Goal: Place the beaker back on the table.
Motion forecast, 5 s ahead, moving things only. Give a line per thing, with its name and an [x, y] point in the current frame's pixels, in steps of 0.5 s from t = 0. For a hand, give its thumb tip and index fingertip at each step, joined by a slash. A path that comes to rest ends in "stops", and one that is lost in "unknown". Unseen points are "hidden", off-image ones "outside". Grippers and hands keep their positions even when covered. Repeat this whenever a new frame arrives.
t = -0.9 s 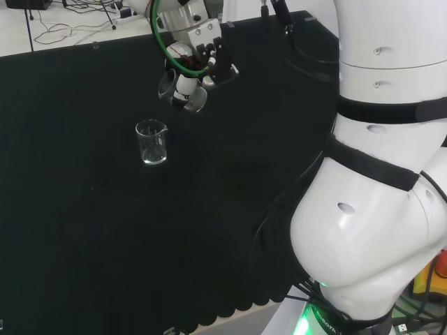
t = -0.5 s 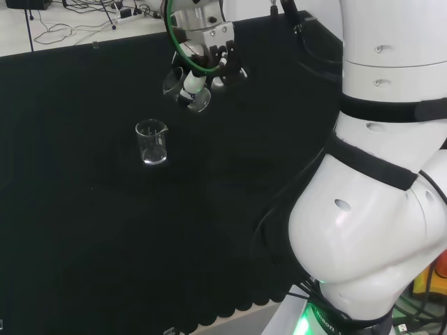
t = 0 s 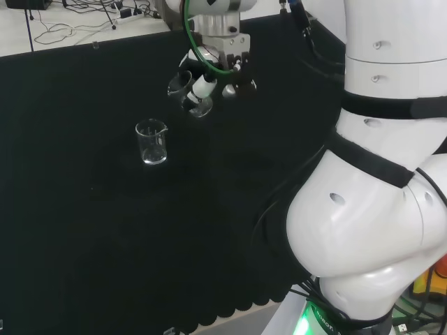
clear glass beaker: [191, 95] [193, 104] [193, 110] [193, 115] [193, 118] [193, 121] [194, 122] [195, 123] [197, 123] stops
white and black robot hand: [185, 107]/[181, 75] [188, 115]/[184, 82] [187, 120]/[187, 89] [187, 124]/[188, 95] [188, 126]/[189, 98] [188, 129]/[189, 102] [189, 131]/[191, 103] [190, 131]/[192, 103] [194, 132]/[194, 103] [198, 133]/[195, 101] [199, 130]/[196, 99]

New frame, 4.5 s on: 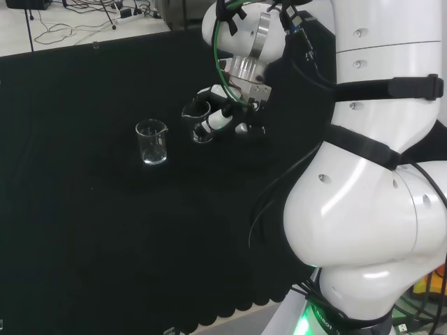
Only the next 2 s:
white and black robot hand: [198, 133]/[195, 101] [199, 130]/[196, 99] [199, 127]/[197, 96] [202, 119]/[200, 87] [204, 113]/[203, 80]

